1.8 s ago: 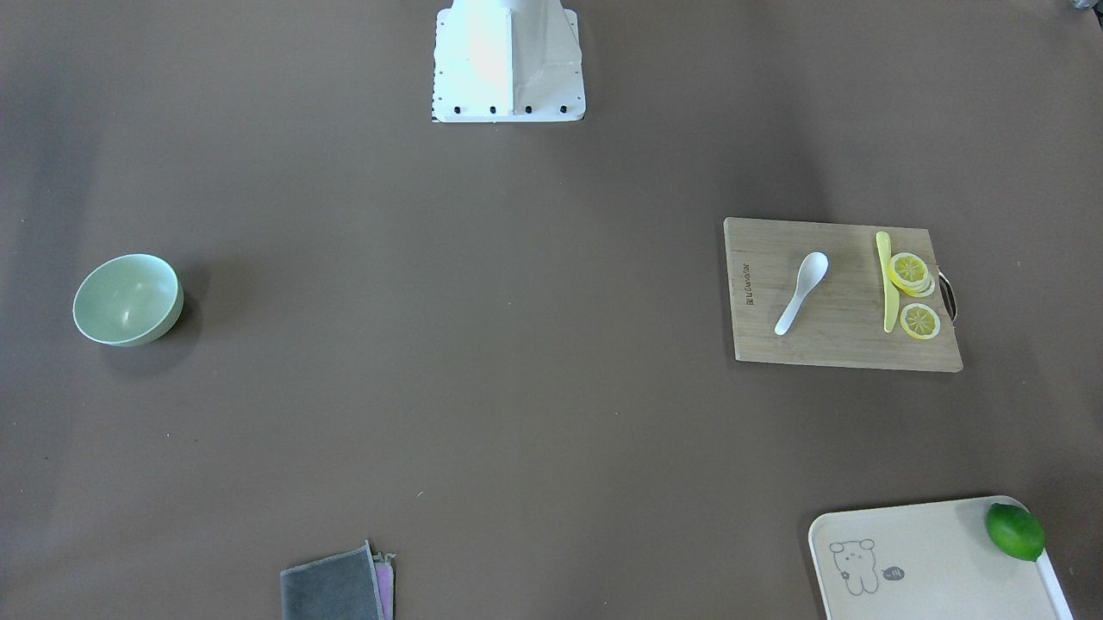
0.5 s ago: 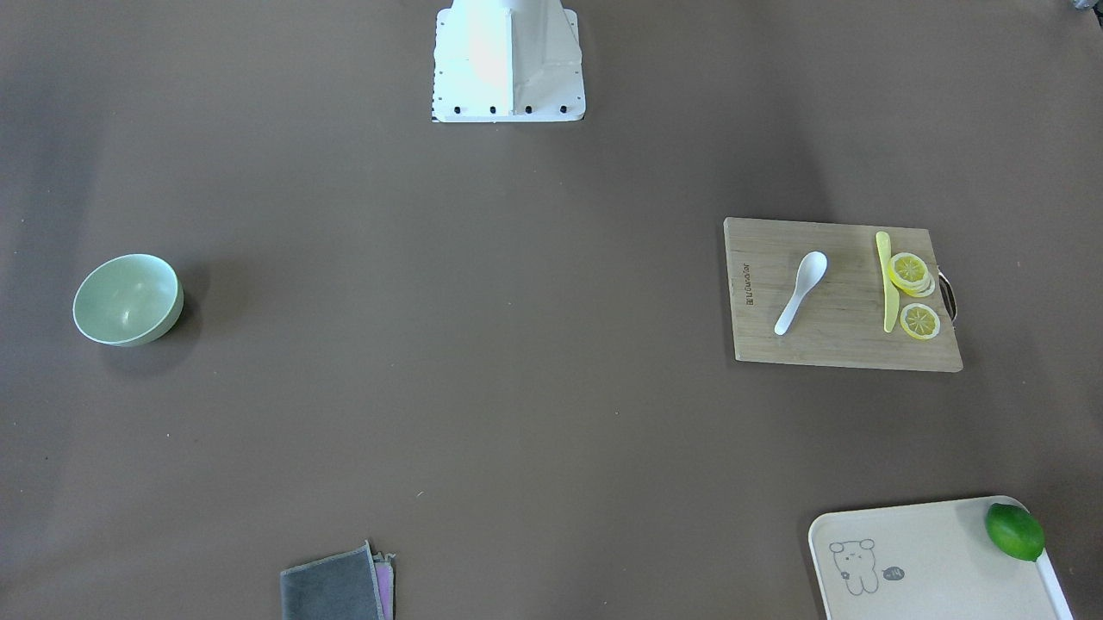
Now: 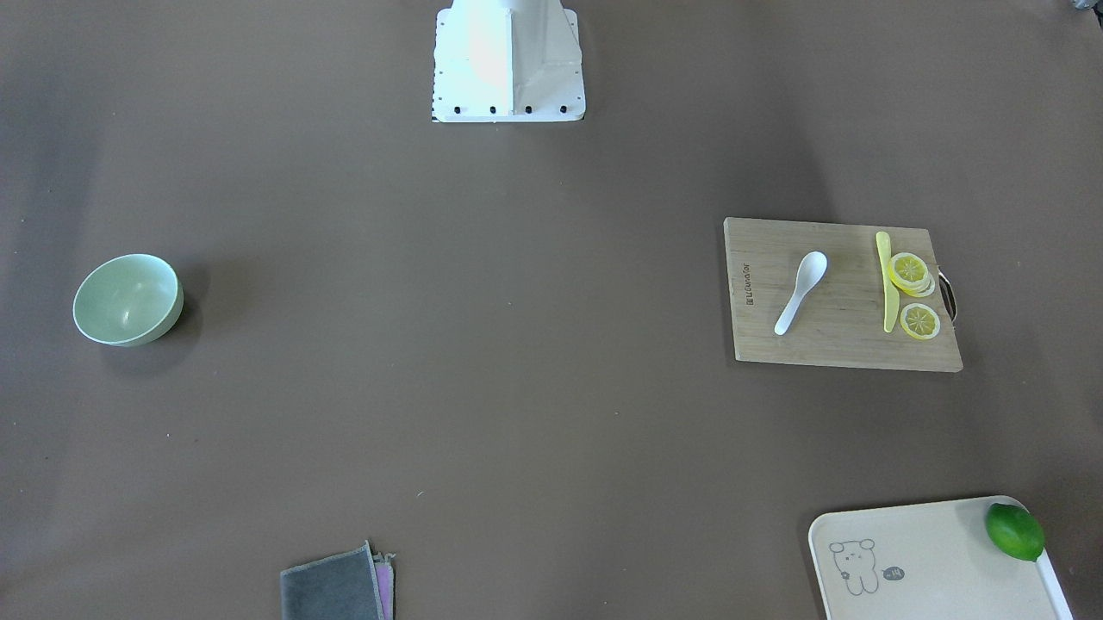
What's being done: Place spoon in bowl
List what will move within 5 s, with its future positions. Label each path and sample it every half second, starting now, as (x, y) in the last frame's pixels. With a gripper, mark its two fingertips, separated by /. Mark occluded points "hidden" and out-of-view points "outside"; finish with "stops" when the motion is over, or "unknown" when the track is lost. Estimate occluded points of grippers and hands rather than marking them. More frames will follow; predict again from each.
robot's right gripper: outside outside outside outside outside outside (33, 262)/outside (61, 281)/outside (85, 289)/(24, 301) (114, 285)/(55, 297) (126, 289)/(71, 299)

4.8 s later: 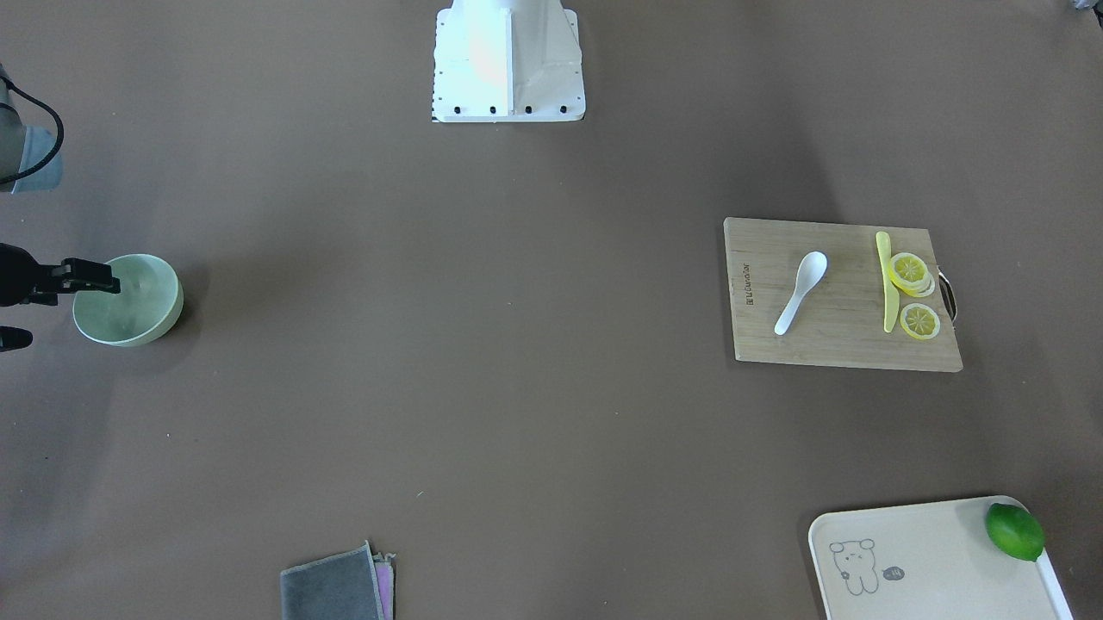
light green bowl: (128, 300) (138, 289) (148, 278) (159, 267) (269, 270) (379, 273) (460, 271) (507, 281) (522, 289) stops
robot's left gripper: outside outside outside outside outside outside/(1067, 233) (1065, 262)/(1013, 254) (1032, 271)/(981, 263) (1024, 275)/(973, 267) (997, 282)/(946, 273) (924, 294)/(869, 276)
robot's right gripper: (122, 286)/(64, 298) (124, 290)/(89, 295) (106, 273)/(104, 273) (136, 270)/(134, 270) (255, 280)/(253, 280) (345, 278)/(342, 278) (426, 272)/(423, 272) (472, 276)/(470, 276) (484, 283)/(481, 283) (496, 286)/(463, 284) (477, 296)/(422, 292)

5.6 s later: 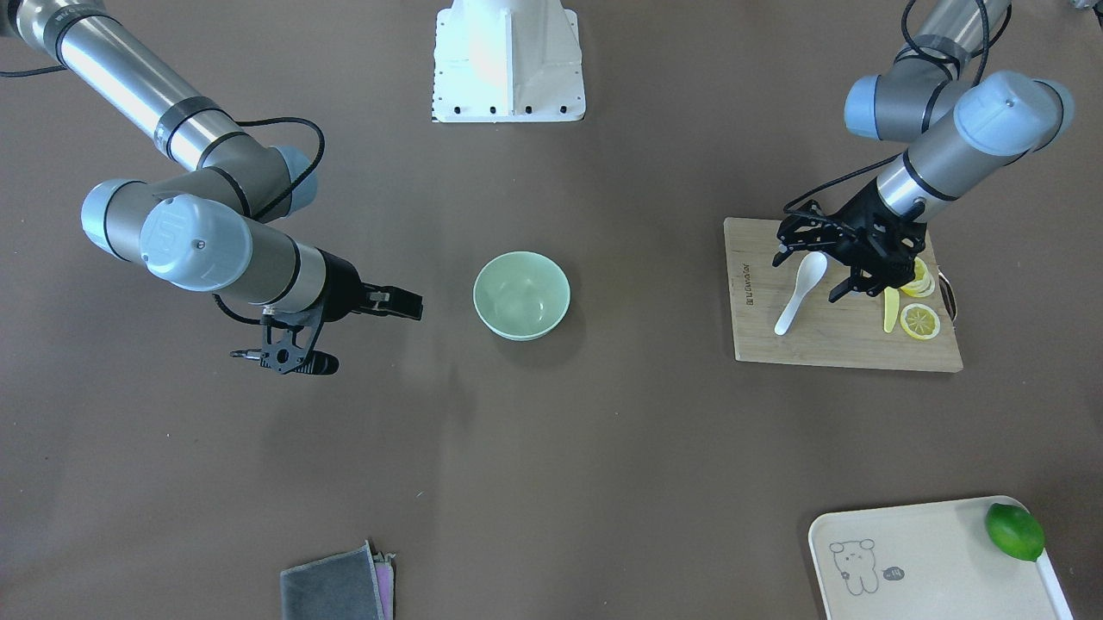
white spoon: (803, 289) (803, 289) (803, 289) (803, 289) (803, 289) (803, 289) (802, 288) (797, 282) (793, 263) (774, 257) (719, 251)
robot's left gripper: (828, 298)/(776, 265) (827, 312)/(778, 274) (831, 316)/(782, 280) (828, 317)/(780, 282) (818, 314)/(773, 280) (808, 310)/(770, 281) (800, 306)/(772, 285) (792, 300)/(780, 291) (785, 274)/(782, 271) (768, 266)/(765, 264) (710, 262)/(706, 260)
robot's right gripper: (416, 312)/(362, 306) (372, 322)/(318, 316) (342, 328)/(288, 323) (340, 327)/(286, 323) (343, 325)/(289, 322) (344, 325)/(290, 322) (345, 325)/(291, 321) (345, 325)/(291, 321) (342, 326)/(288, 323) (337, 327)/(283, 323) (329, 326)/(274, 322)

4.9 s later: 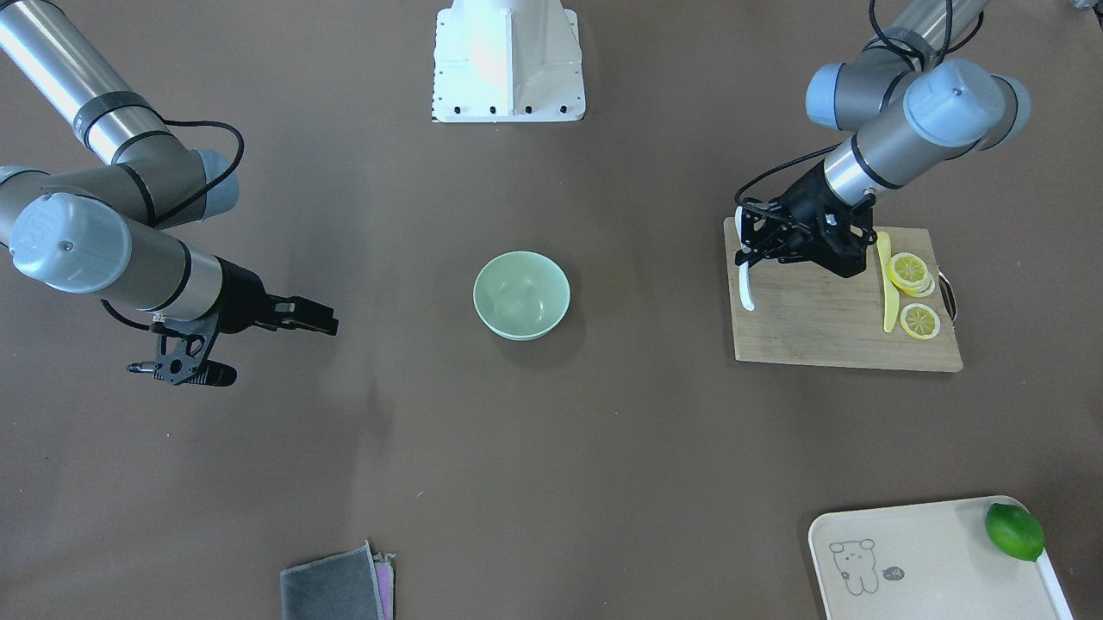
white spoon: (743, 257) (624, 227) (587, 259) (558, 296) (545, 294) (532, 294) (532, 303) (531, 312) stops
robot's left gripper: (727, 264)/(724, 263) (624, 238)/(621, 237) (563, 255)/(560, 254) (559, 308)/(555, 307) (545, 315)/(542, 315) (533, 305)/(530, 305) (560, 301)/(516, 296) (640, 313)/(590, 309) (800, 329)/(732, 327) (958, 288)/(884, 291) outside/(1048, 245)
robot's right gripper: (331, 327)/(277, 323) (313, 327)/(259, 322) (303, 319)/(249, 314) (302, 317)/(249, 312) (302, 319)/(248, 314) (300, 320)/(246, 315) (298, 321)/(245, 316) (261, 332)/(205, 328) (169, 330)/(94, 334) (47, 302)/outside outside

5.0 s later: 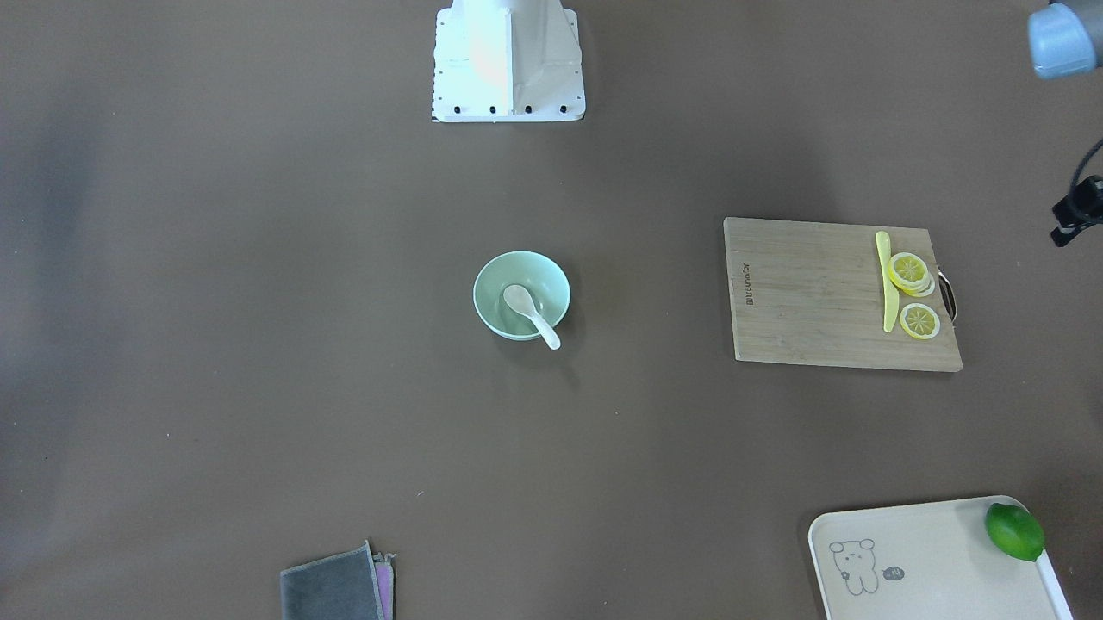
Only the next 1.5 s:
robot's left gripper: outside/(1059, 241) outside outside outside

